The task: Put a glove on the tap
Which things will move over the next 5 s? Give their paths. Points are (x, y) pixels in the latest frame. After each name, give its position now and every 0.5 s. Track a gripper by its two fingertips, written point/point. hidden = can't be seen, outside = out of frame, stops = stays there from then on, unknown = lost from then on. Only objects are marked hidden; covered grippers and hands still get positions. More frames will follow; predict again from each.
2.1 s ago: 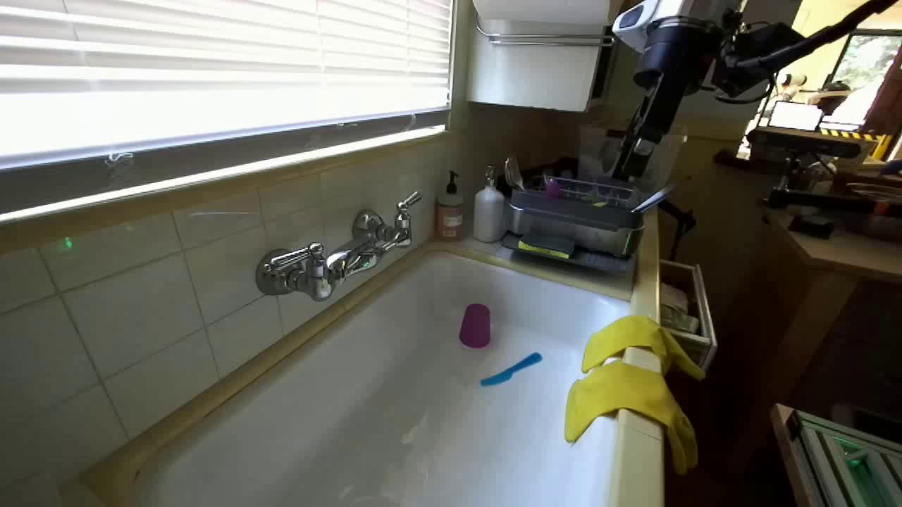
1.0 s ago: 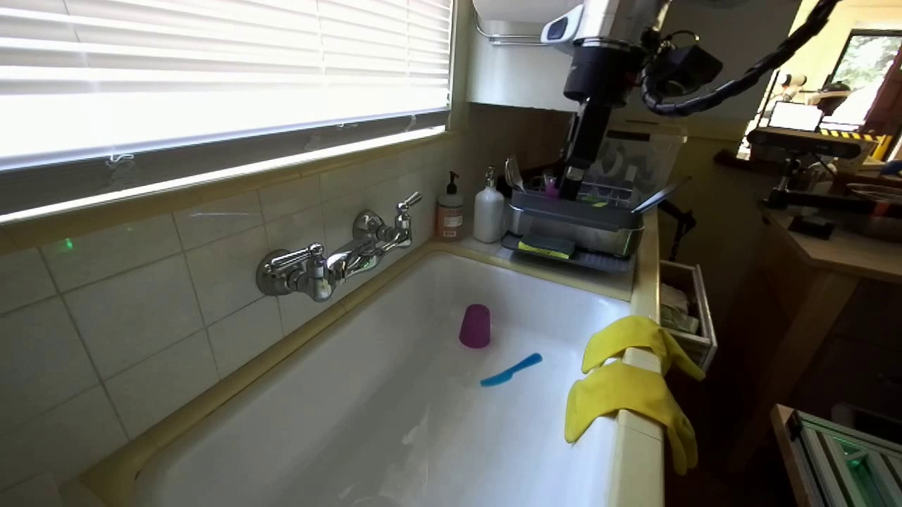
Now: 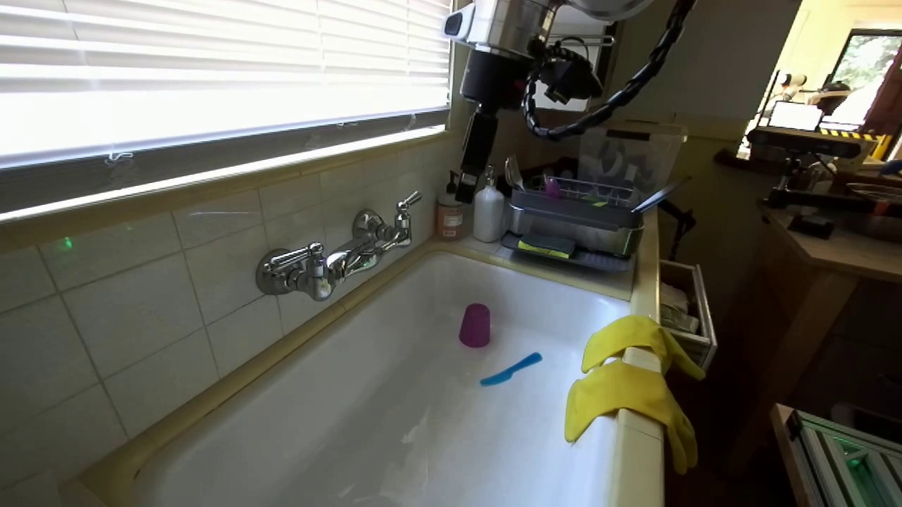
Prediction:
chrome tap spout: (335, 268) (335, 268) (335, 268) (335, 268) (335, 268) (335, 268) (335, 268) (335, 268) (339, 267) (352, 264) (366, 261)
gripper: (467, 184)/(464, 202) (445, 183)/(422, 196) (412, 206)/(374, 216) (407, 215)/(366, 224) (403, 222)/(356, 226) (398, 230)/(346, 234) (384, 242)/(329, 246) (379, 251)/(323, 258) (381, 250)/(326, 257) (386, 252)/(332, 260) (406, 247)/(356, 258)

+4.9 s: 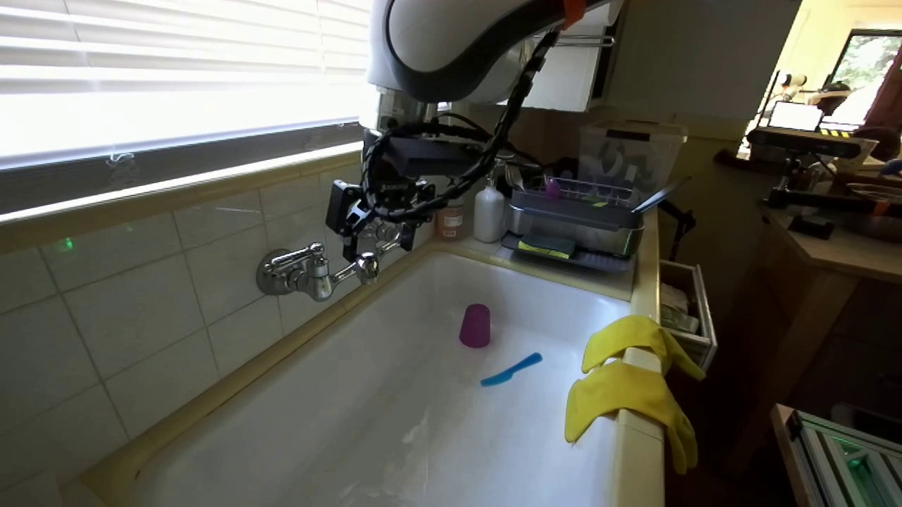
chrome tap spout: (364, 262) (376, 258) (386, 253) (399, 247) (402, 246) stops
gripper: (404, 248)/(352, 259) (413, 242)/(367, 254) (424, 239)/(381, 252) (443, 235)/(403, 247) (445, 234)/(404, 247) (448, 234)/(408, 246) (467, 224)/(428, 234) (477, 223)/(444, 234) (503, 236)/(478, 247) (547, 281)/(527, 293) (572, 294)/(550, 305)

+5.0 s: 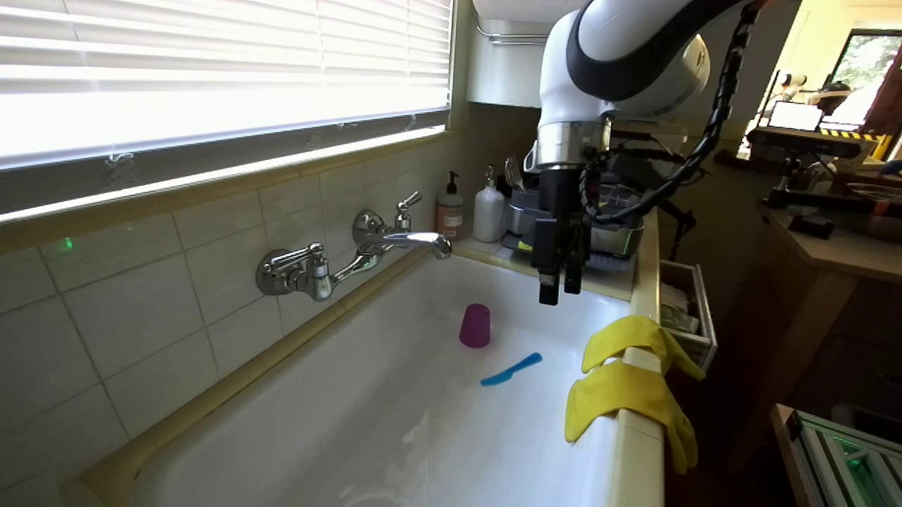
yellow rubber glove: (633, 403) (633, 403) (633, 403) (633, 403) (632, 403) (632, 404) (622, 396) (600, 375) (578, 355) (534, 314) (518, 290)
gripper: (572, 294)/(550, 305) (580, 291)/(558, 308) (608, 312)/(587, 340) (616, 341)/(596, 371) (614, 357)/(594, 388) (615, 372)/(600, 396) (605, 380)/(601, 385) (581, 357)/(580, 358) (554, 329)/(553, 330) (537, 286)/(536, 286) (521, 258)/(520, 259)

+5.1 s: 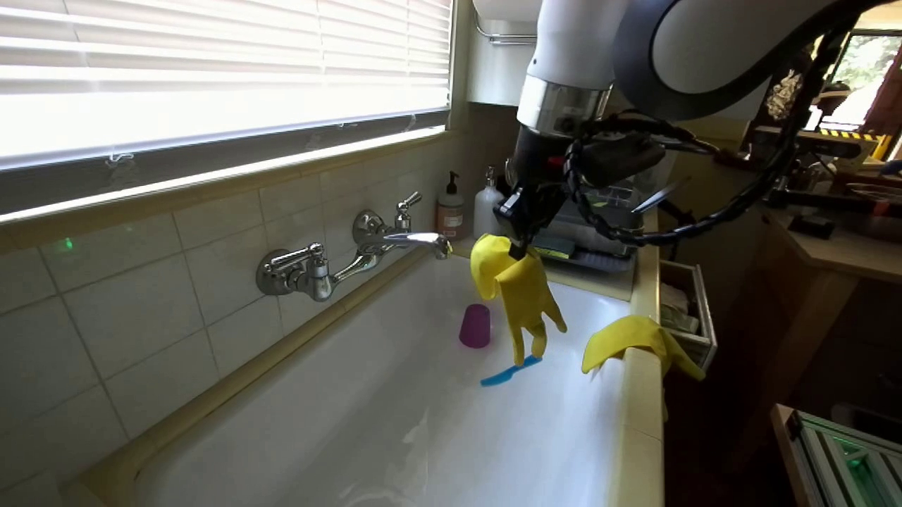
yellow rubber glove: (516, 287) (495, 265) (473, 247) (455, 232) (442, 237) (431, 272) (425, 268) (410, 259) (406, 272) (399, 264) (403, 272)
gripper: (518, 255)/(517, 256) (496, 235)/(494, 236) (473, 212)/(471, 212) (449, 187)/(447, 187) (435, 186)/(432, 185) (425, 225)/(422, 225) (420, 222)/(418, 221) (414, 207)/(412, 206) (417, 228)/(416, 227) (427, 232)/(425, 231) (440, 237)/(413, 224)

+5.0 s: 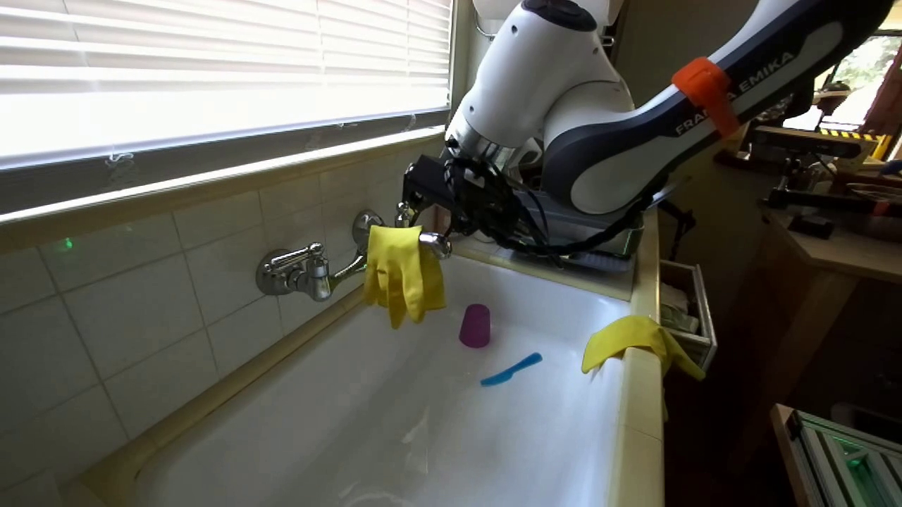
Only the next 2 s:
gripper: (440, 237)/(413, 224) (453, 232)/(406, 208) (469, 224)/(419, 204) (511, 216)/(459, 209) (547, 219)/(503, 228)

